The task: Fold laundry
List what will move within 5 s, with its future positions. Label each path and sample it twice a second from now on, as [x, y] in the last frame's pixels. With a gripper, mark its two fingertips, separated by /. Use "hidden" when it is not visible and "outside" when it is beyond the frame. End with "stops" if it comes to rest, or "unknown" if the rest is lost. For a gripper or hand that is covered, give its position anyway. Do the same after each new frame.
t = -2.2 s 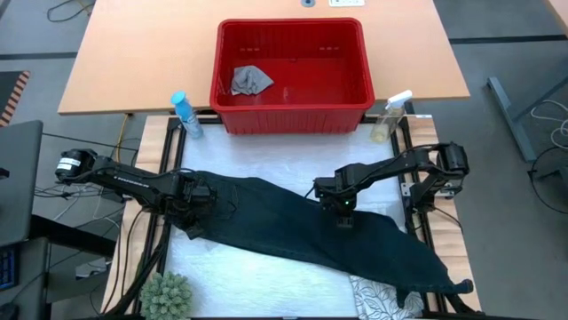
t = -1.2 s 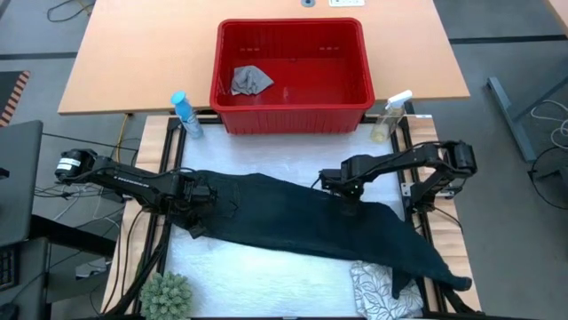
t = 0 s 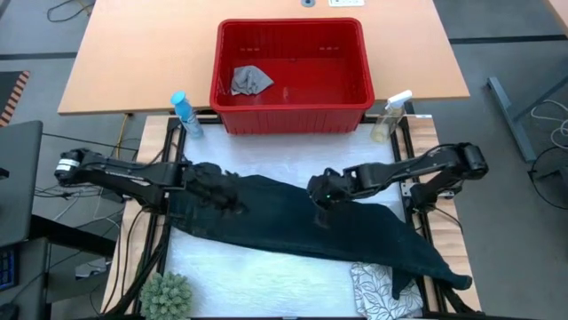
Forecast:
dark denim jeans: [310, 224] [310, 224] [309, 223] [307, 220] [304, 217] [304, 217] [301, 216] [294, 213] [284, 209] [276, 205] [277, 198]
folded leaf-patterned cloth: [386, 287] [386, 287] [386, 287] [385, 287] [383, 286] [383, 286] [382, 286] [378, 285] [373, 283] [368, 280] [368, 269]
robot's left gripper: [250, 214]/[250, 214] [273, 241]/[273, 241] [269, 249]/[269, 249] [251, 237]/[251, 237] [244, 221]/[244, 221] [274, 207]/[274, 207] [263, 219]/[263, 219] [238, 207]/[238, 207] [224, 192]/[224, 192] [222, 188]/[222, 188] [222, 186]/[222, 186]
robot's right gripper: [311, 202]/[311, 202] [305, 200]/[305, 200] [300, 210]/[300, 210] [288, 195]/[288, 195] [283, 162]/[283, 162] [315, 144]/[315, 144] [349, 148]/[349, 147] [366, 181]/[366, 180] [346, 210]/[346, 209] [331, 221]/[331, 221] [335, 203]/[335, 203]

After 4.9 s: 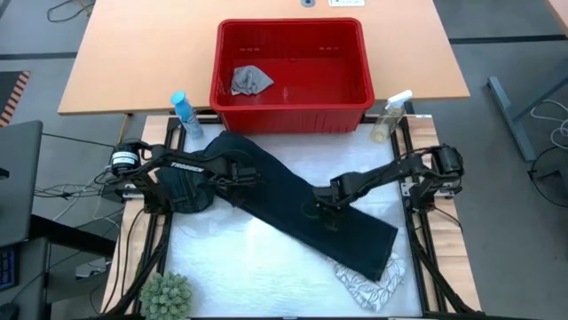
folded leaf-patterned cloth: [367, 271] [372, 258] stops
robot's left gripper: [222, 187]/[222, 187] [223, 186]/[223, 186] [225, 183]/[225, 183] [227, 182]/[227, 182] [228, 182]/[228, 182] [228, 182]/[228, 182] [229, 182]/[229, 182] [229, 182]/[229, 182] [229, 182]/[229, 182] [229, 182]/[229, 182] [236, 181]/[236, 181]
robot's right gripper: [334, 209]/[334, 209] [336, 196]/[336, 196] [367, 268]/[367, 268] [374, 272]/[374, 272] [383, 288]/[383, 288] [405, 309]/[405, 309] [371, 279]/[374, 271] [367, 273]/[370, 253] [371, 266]/[374, 247] [376, 255]/[377, 250] [379, 248]/[379, 246]

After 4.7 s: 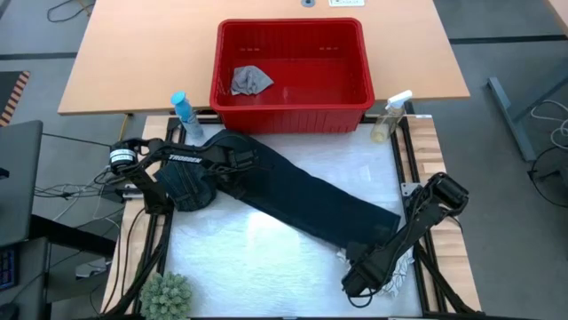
dark denim jeans: [277, 193] [277, 191] [273, 185] [265, 176] [265, 167] [278, 165] [288, 164] [294, 176] [293, 182] [283, 181] [271, 183]
robot's left gripper: [229, 182]/[229, 182] [248, 182]/[248, 182] [276, 178]/[276, 178] [260, 174]/[260, 174] [271, 190]/[271, 190] [295, 186]/[295, 186] [275, 178]/[275, 178] [288, 221]/[288, 221] [283, 204]/[283, 204] [287, 167]/[287, 167] [225, 126]/[225, 126]
robot's right gripper: [378, 252]/[379, 250] [375, 243]/[376, 242] [360, 219]/[361, 219] [356, 178]/[357, 177] [368, 136]/[369, 136] [382, 110]/[384, 109] [401, 89]/[403, 88] [401, 89]/[403, 88] [374, 120]/[375, 119] [343, 135]/[344, 133] [276, 151]/[277, 149]

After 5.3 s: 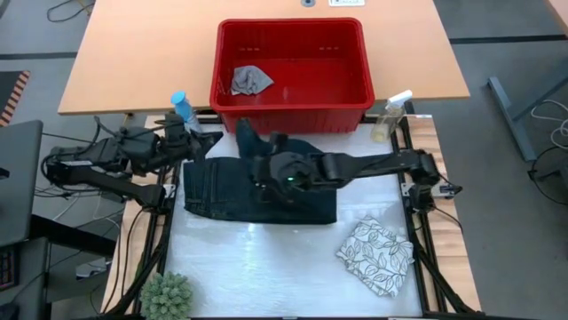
robot's left gripper: [223, 132]/[223, 132] [225, 140]/[225, 140] [225, 141]/[225, 141] [225, 141]/[225, 141] [225, 142]/[225, 142] [224, 143]/[224, 143] [220, 149]/[220, 149] [214, 162]/[214, 162] [250, 173]/[250, 173] [235, 157]/[236, 158] [229, 157]/[233, 163]
robot's right gripper: [248, 157]/[248, 155] [236, 166]/[236, 165] [230, 163]/[230, 162] [231, 158]/[232, 157] [231, 177]/[232, 172] [231, 184]/[232, 170] [238, 175]/[237, 159] [256, 154]/[255, 136] [302, 155]/[304, 137] [322, 175]/[322, 158] [325, 190]/[324, 173]

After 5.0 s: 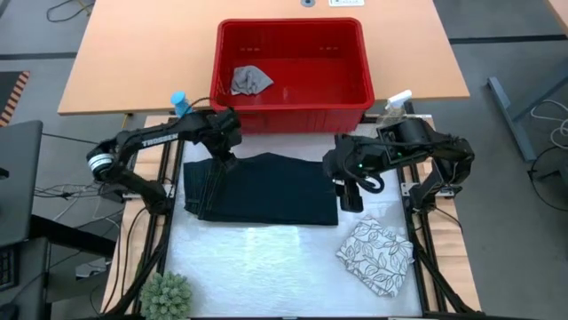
dark denim jeans: [261, 190] [260, 189] [259, 189] [257, 189] [255, 190] [253, 191] [250, 191] stops
robot's left gripper: [229, 157]/[233, 163] [228, 160]/[231, 166] [228, 161]/[228, 161] [218, 162]/[218, 162] [213, 168]/[213, 168] [204, 174]/[204, 174] [197, 177]/[197, 177] [197, 176]/[197, 176] [195, 174]/[195, 174] [195, 162]/[200, 169] [242, 155]/[243, 156]
robot's right gripper: [325, 190]/[324, 173] [326, 194]/[326, 177] [326, 195]/[326, 177] [325, 191]/[325, 174] [324, 190]/[325, 172] [282, 184]/[284, 169] [271, 171]/[271, 171] [273, 180]/[273, 180] [273, 182]/[273, 182] [273, 180]/[273, 180] [272, 173]/[272, 173]

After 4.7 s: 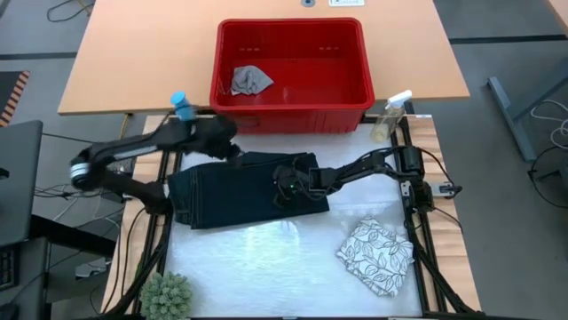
robot's left gripper: [233, 149]/[238, 152] [242, 168]/[242, 168] [243, 187]/[243, 187] [241, 190]/[241, 190] [242, 190]/[242, 190] [242, 191]/[242, 191] [248, 192]/[248, 192] [249, 190]/[249, 190] [250, 189]/[250, 189] [250, 189]/[250, 189] [260, 189]/[260, 189]
robot's right gripper: [273, 178]/[273, 178] [272, 172]/[273, 172] [274, 161]/[275, 160] [312, 167]/[320, 161] [299, 162]/[308, 156] [313, 165]/[313, 165] [321, 167]/[322, 167] [329, 171]/[337, 167] [320, 184]/[333, 181] [314, 192]/[324, 190] [325, 193]/[326, 192]

